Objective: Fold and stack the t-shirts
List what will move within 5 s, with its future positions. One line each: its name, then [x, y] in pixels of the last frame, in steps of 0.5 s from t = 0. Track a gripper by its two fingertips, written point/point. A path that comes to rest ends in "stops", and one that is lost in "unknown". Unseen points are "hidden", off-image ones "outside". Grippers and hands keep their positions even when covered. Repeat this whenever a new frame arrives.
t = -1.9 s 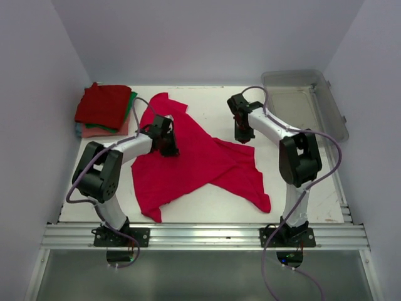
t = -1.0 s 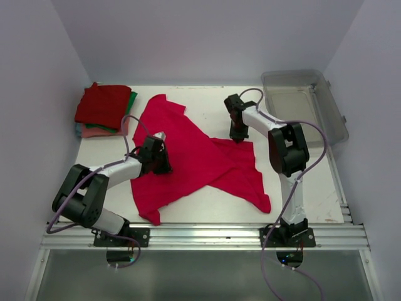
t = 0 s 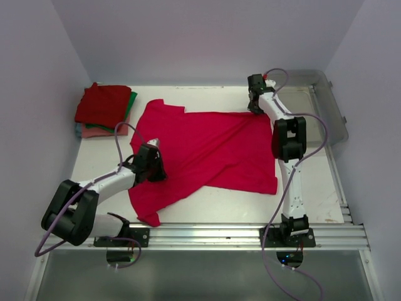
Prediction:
crimson t-shirt: [194, 156] [192, 157] [192, 157] [192, 157] [192, 157] [191, 156] [190, 152] [188, 148] [188, 147] stops
robot's left gripper: [166, 177]/[166, 177] [163, 177]/[163, 177] [164, 136]/[164, 136] [168, 141]/[168, 141] [164, 129]/[164, 129] [165, 132]/[165, 132] [163, 121]/[163, 121] [167, 127]/[167, 127] [171, 142]/[171, 142] [173, 131]/[173, 131] [170, 145]/[170, 145]
robot's right gripper: [258, 113]/[258, 113] [243, 86]/[243, 86] [217, 105]/[233, 104] [248, 161]/[248, 161] [243, 179]/[243, 179] [249, 187]/[249, 187] [255, 194]/[255, 194] [250, 185]/[250, 185] [241, 177]/[241, 177] [245, 175]/[245, 175] [252, 175]/[252, 175]

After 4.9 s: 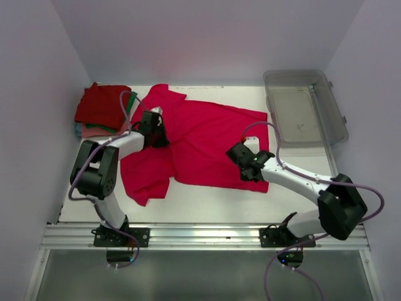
crimson t-shirt: [190, 145] [190, 146] [191, 147] [199, 155] [201, 156] [201, 156] [201, 156] [199, 162] [198, 166] stops
robot's left gripper: [169, 144]/[169, 144] [162, 147]/[162, 147] [160, 155]/[160, 155] [160, 156]/[160, 156] [157, 155]/[157, 155] [163, 141]/[163, 141] [168, 149]/[168, 149] [161, 160]/[161, 160] [152, 130]/[162, 127] [145, 107]/[152, 104] [149, 104]/[153, 103]
robot's right gripper: [251, 175]/[251, 175] [255, 174]/[255, 174] [260, 178]/[260, 178] [277, 187]/[277, 187] [257, 170]/[257, 170] [248, 152]/[248, 152] [249, 155]/[249, 155] [256, 149]/[256, 149] [251, 139]/[257, 139] [243, 138]/[254, 138] [246, 148]/[255, 148]

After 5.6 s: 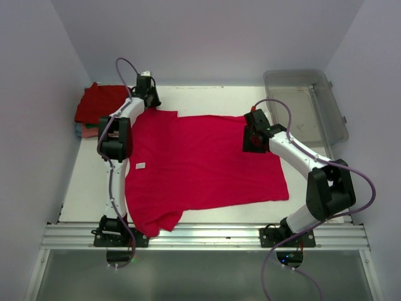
robot's left gripper: [155, 104]/[159, 103] [153, 105]/[157, 104] [152, 98]/[156, 97] [152, 105]/[155, 104] [153, 104]/[153, 104] [154, 104]/[155, 103] [155, 105]/[155, 105] [145, 85]/[145, 85] [144, 107]/[144, 107] [139, 104]/[139, 104] [140, 109]/[140, 109]
robot's right gripper: [247, 150]/[255, 150] [247, 150]/[255, 150] [247, 150]/[255, 150] [247, 150]/[255, 151] [248, 150]/[256, 151] [248, 150]/[256, 151] [251, 149]/[257, 150] [249, 139]/[258, 140] [252, 116]/[264, 119] [258, 122]/[267, 125] [258, 119]/[266, 121]

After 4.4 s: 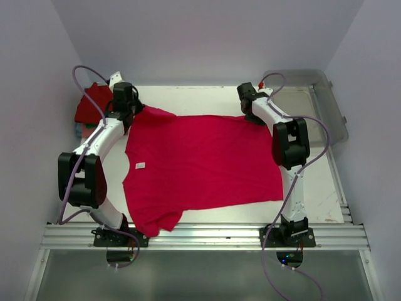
crimson t-shirt: [198, 166] [198, 166] [198, 166] [198, 166] [198, 166] [198, 172] [198, 175] stops
robot's left gripper: [139, 104]/[139, 104] [141, 109]/[141, 109] [138, 109]/[138, 109] [137, 109]/[137, 109] [134, 107]/[134, 107] [128, 120]/[128, 120] [128, 135]/[128, 135] [127, 144]/[127, 144] [125, 153]/[127, 152] [115, 150]/[136, 141] [147, 145]/[147, 145]
robot's right gripper: [256, 122]/[266, 125] [258, 119]/[267, 122] [260, 119]/[262, 120] [263, 123]/[263, 123] [266, 110]/[266, 110] [271, 125]/[271, 125] [273, 136]/[273, 136] [274, 144]/[274, 144] [274, 147]/[278, 148] [269, 140]/[280, 142] [258, 142]/[258, 142]

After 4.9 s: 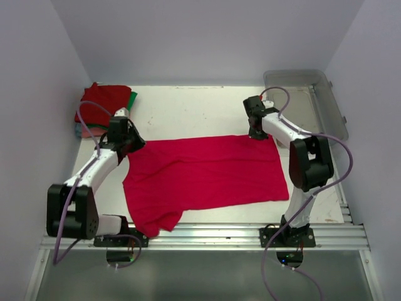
crimson t-shirt: [198, 178] [198, 178] [195, 170] [194, 165] stops
robot's left gripper: [144, 142]/[144, 142] [145, 149]/[145, 149] [145, 136]/[145, 136] [147, 125]/[147, 125] [155, 121]/[158, 119] [158, 131]/[162, 129] [158, 134]/[161, 133] [160, 136]/[160, 136] [166, 138]/[166, 138] [167, 153]/[167, 153] [173, 157]/[173, 157]
robot's right gripper: [260, 139]/[260, 139] [255, 142]/[255, 142] [252, 138]/[252, 138] [248, 128]/[248, 128] [241, 118]/[249, 119] [240, 135]/[248, 136] [241, 136]/[248, 138] [243, 138]/[250, 139] stops

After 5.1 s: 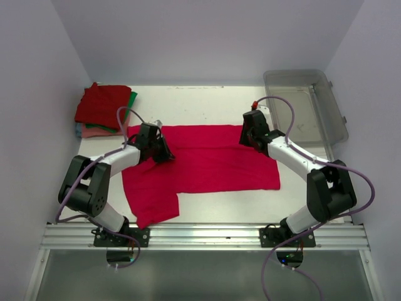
robot's left gripper: [174, 158]/[174, 158] [165, 156]/[180, 151] [159, 150]/[169, 147] [161, 158]/[163, 157] [161, 166]/[162, 165] [143, 160]/[152, 157] [136, 171]/[143, 168] [139, 171]/[139, 171] [139, 171]/[142, 170] [138, 172]/[141, 171] [137, 164]/[141, 163]

